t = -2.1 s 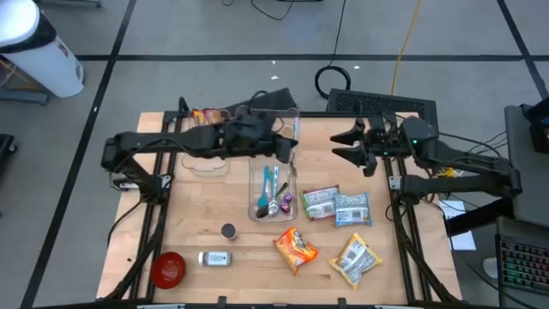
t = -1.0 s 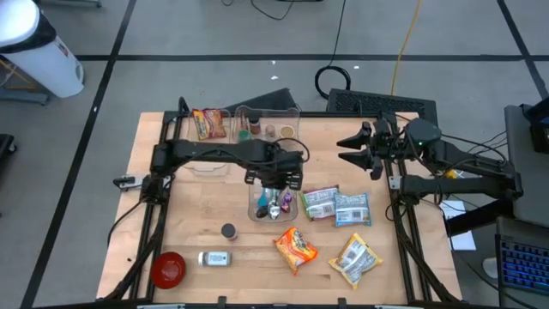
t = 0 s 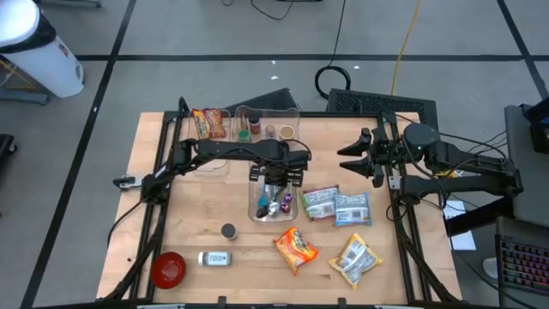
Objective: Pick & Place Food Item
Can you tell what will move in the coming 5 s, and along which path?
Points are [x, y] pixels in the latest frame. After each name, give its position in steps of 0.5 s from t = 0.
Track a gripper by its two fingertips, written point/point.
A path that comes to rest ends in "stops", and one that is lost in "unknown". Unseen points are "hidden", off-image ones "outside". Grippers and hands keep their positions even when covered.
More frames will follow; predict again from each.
robot's left gripper: [276, 186]/[277, 186] [274, 187]/[275, 187] [273, 187]/[275, 187] [272, 192]/[273, 192] [274, 189]/[278, 190] [275, 191]/[282, 192] [278, 176]/[285, 179] [308, 184]/[312, 190] [305, 172]/[307, 179] stops
robot's right gripper: [339, 164]/[337, 153] [337, 167]/[335, 158] [341, 165]/[338, 156] [341, 165]/[338, 155] [341, 165]/[338, 156] [341, 165]/[338, 156] [341, 168]/[338, 158] [341, 184]/[337, 174] [340, 200]/[337, 189] stops

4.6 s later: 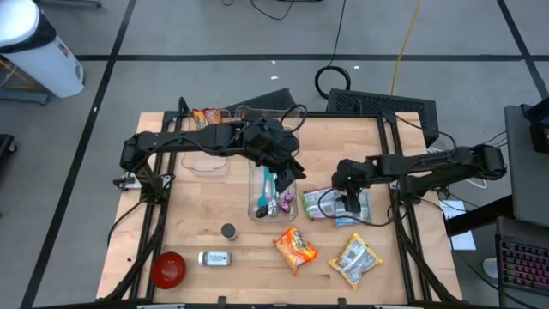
blue snack bag: [353, 209] [352, 209] [349, 205] [336, 187] [323, 169] [315, 167] [311, 176] [309, 180] [309, 181] [309, 182] [309, 177]
robot's left gripper: [304, 170]/[306, 177] [301, 172]/[303, 178] [301, 173]/[303, 179] [304, 174]/[306, 179] [310, 156]/[315, 161] [307, 154]/[311, 160] [304, 158]/[309, 164] stops
robot's right gripper: [336, 200]/[335, 189] [336, 198]/[336, 193] [334, 194]/[334, 194] [334, 182]/[334, 182] [329, 151]/[329, 151] [320, 149]/[320, 149] [318, 157]/[318, 157] [313, 164]/[315, 158] [307, 164]/[310, 155] [303, 169]/[305, 163] [306, 161]/[306, 161]

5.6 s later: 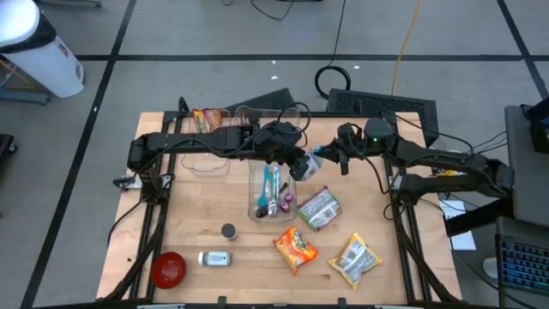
blue snack bag: [310, 164] [310, 159] [310, 159] [309, 161] [295, 156] [245, 141] [213, 141] [211, 130] [215, 130] [219, 130] [222, 132]
robot's left gripper: [306, 151]/[311, 157] [306, 150]/[310, 156] [305, 153]/[306, 153] [306, 156]/[306, 156] [293, 156]/[293, 156] [238, 140]/[238, 140] [212, 123]/[212, 123] [214, 109]/[214, 109] [214, 102]/[214, 102] [217, 111]/[217, 111] [224, 116]/[224, 116]

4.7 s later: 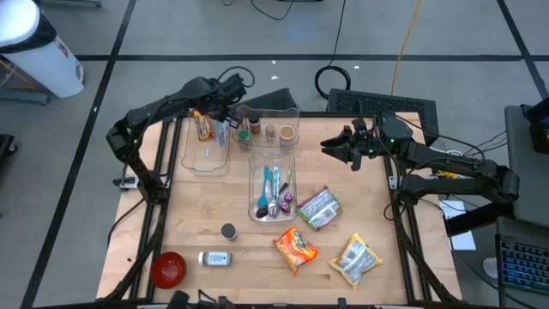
robot's left gripper: [220, 114]/[220, 114] [224, 121]/[224, 121] [224, 120]/[225, 121] [227, 116]/[228, 116] [227, 116]/[228, 116] [225, 115]/[229, 116] [231, 122]/[237, 123] [274, 154]/[278, 158] [304, 176]/[304, 183] [316, 171]/[318, 177] [319, 170]/[319, 176]
robot's right gripper: [321, 149]/[320, 144] [321, 150]/[320, 145] [321, 148]/[320, 143] [321, 148]/[320, 143] [321, 149]/[320, 144] [321, 149]/[320, 144] [321, 151]/[320, 146] [327, 175]/[326, 170] [336, 196]/[338, 192] [336, 206]/[338, 202] [334, 200]/[337, 197]

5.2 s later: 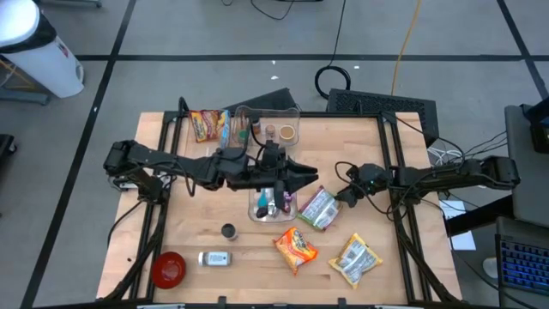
green and purple snack bag: [320, 209] [321, 208] [322, 201] [322, 195] [320, 193] [315, 195] [311, 196] [309, 198] [308, 198] [308, 196] [299, 186]
robot's left gripper: [319, 170]/[319, 176] [318, 170]/[319, 176] [318, 165]/[319, 171] [318, 160]/[319, 166] [318, 153]/[320, 160] [320, 157]/[321, 165] [314, 174]/[314, 181] [314, 173]/[313, 184] [315, 180]/[314, 189] [317, 186]/[317, 186] [307, 176]/[307, 177]
robot's right gripper: [334, 198]/[337, 194] [337, 203]/[340, 200] [334, 201]/[334, 201] [328, 191]/[328, 191] [332, 190]/[332, 190] [322, 194]/[322, 194] [317, 186]/[317, 186] [316, 186]/[316, 186] [316, 186]/[316, 186] [317, 187]/[317, 187] [322, 177]/[319, 171]

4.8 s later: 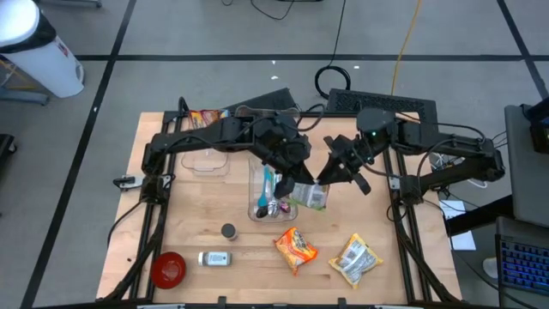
green and purple snack bag: [308, 194] [277, 168] [232, 146] [197, 142] [200, 130] [200, 125] [201, 124] [203, 130] [203, 134] stops
robot's left gripper: [315, 183]/[315, 183] [286, 156]/[286, 156] [234, 140]/[234, 140] [195, 127]/[195, 127] [202, 118]/[202, 118] [202, 111]/[202, 111] [202, 111]/[202, 111] [207, 109]/[207, 109] [208, 123]/[208, 123] [207, 118]/[208, 119] [207, 110]/[210, 113]
robot's right gripper: [319, 184]/[317, 182] [326, 164]/[322, 155] [322, 146]/[322, 138] [308, 140]/[308, 134] [304, 149]/[305, 145] [305, 142]/[306, 137] [307, 134]/[309, 130] stops

